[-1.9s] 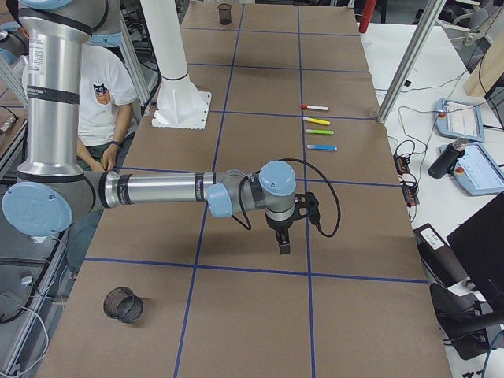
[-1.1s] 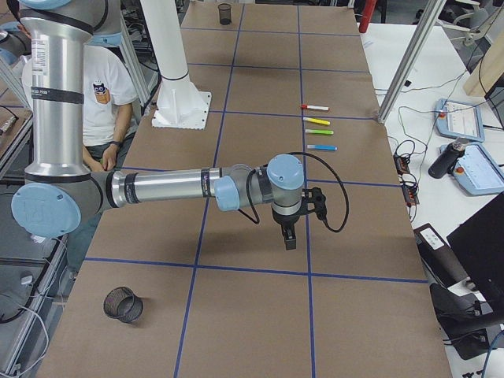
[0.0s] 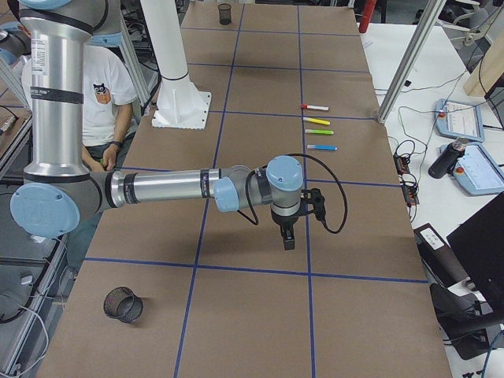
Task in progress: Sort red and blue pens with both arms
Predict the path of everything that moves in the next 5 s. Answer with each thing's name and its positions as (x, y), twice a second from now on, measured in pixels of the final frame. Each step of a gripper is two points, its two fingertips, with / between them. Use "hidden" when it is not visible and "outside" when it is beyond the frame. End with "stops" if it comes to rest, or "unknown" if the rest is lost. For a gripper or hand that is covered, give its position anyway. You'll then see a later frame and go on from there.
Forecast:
robot's left gripper: outside/(278, 0) outside/(278, 1) (280, 4)/(280, 9) (290, 16)/(288, 22) (299, 40)/(295, 47) (309, 67)/(305, 76) (311, 86)/(307, 96) (309, 95)/(305, 103) (308, 99)/(305, 107) stops
robot's right gripper: (283, 220)/(288, 245) (283, 219)/(288, 245) (281, 217)/(285, 242) (276, 216)/(281, 242) (273, 211)/(279, 235) stops

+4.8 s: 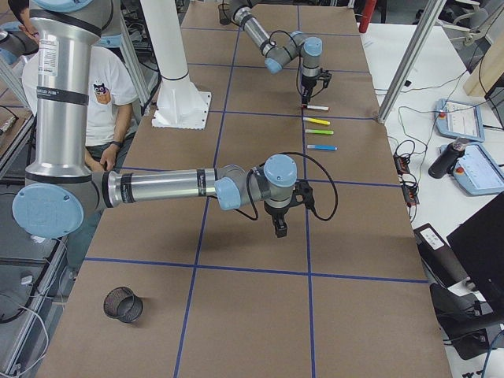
white marker with red cap: (315, 107) (316, 106) (318, 105) (318, 88) (317, 58) hidden hidden hidden hidden hidden hidden
robot's left gripper: (307, 102)/(305, 108) (306, 104)/(303, 109) (305, 105)/(305, 107) (306, 90)/(306, 92) (307, 57)/(307, 59) (306, 25)/(307, 26) (295, 6)/(295, 8) outside outside outside outside

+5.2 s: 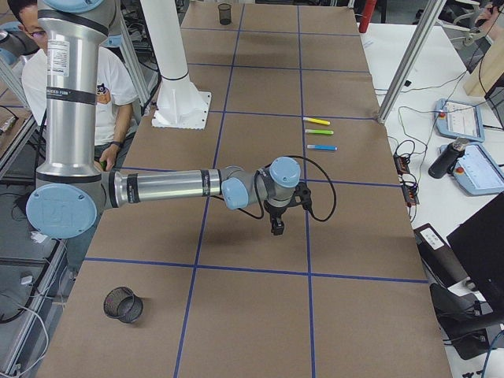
robot's left gripper: outside outside outside outside outside (218, 0)/(223, 2) outside/(237, 1) outside outside outside outside
robot's right gripper: (268, 208)/(274, 231) (267, 209)/(273, 232) (267, 210)/(272, 232) (266, 210)/(272, 232) (266, 210)/(272, 232) (267, 209)/(272, 231) (277, 198)/(281, 220) (292, 186)/(295, 207) (307, 161)/(309, 179) (311, 141)/(313, 157) (311, 138)/(311, 152)

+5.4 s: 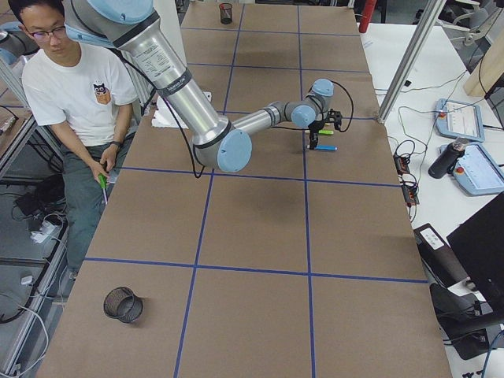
blue pen: (322, 147) (322, 147) (322, 147) (323, 150) (325, 162) (319, 195) (304, 230) (266, 272) (226, 308) (176, 299) (144, 299)
robot's left gripper: outside outside outside outside/(281, 1) outside/(288, 3) (292, 1)/(291, 6) stops
robot's right gripper: (311, 139)/(311, 150) (310, 142)/(310, 149) (309, 146)/(309, 149) (310, 148)/(310, 151) (312, 159)/(312, 162) (306, 182)/(305, 186) (294, 230)/(294, 234) (260, 288)/(260, 293) (201, 306)/(201, 312) (153, 291)/(152, 297) (112, 279)/(110, 285)

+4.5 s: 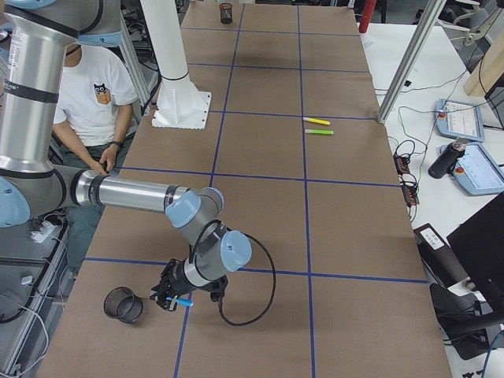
blue pen: (176, 299) (145, 299) (114, 299) (95, 300) (107, 301) (116, 303) stops
robot's left gripper: (292, 3)/(291, 7) (293, 3)/(292, 7) (294, 1)/(292, 4) (294, 0)/(292, 3) (294, 0)/(292, 3) (293, 1)/(291, 3) (288, 2)/(286, 4) (282, 1)/(280, 3) outside/(280, 4) stops
robot's right gripper: (154, 291)/(153, 297) (113, 279)/(111, 285) (83, 281)/(80, 287) (83, 294)/(80, 300) (93, 294)/(90, 300) (121, 281)/(109, 308) (181, 278)/(176, 309) (220, 277)/(226, 306) (269, 260)/(275, 289) (283, 242)/(288, 269) (284, 232)/(288, 258)

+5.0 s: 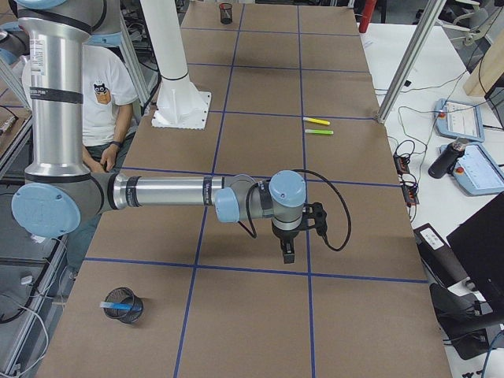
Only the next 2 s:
robot's right gripper: (283, 231)/(287, 258) (280, 224)/(283, 251) (279, 224)/(282, 250) stops

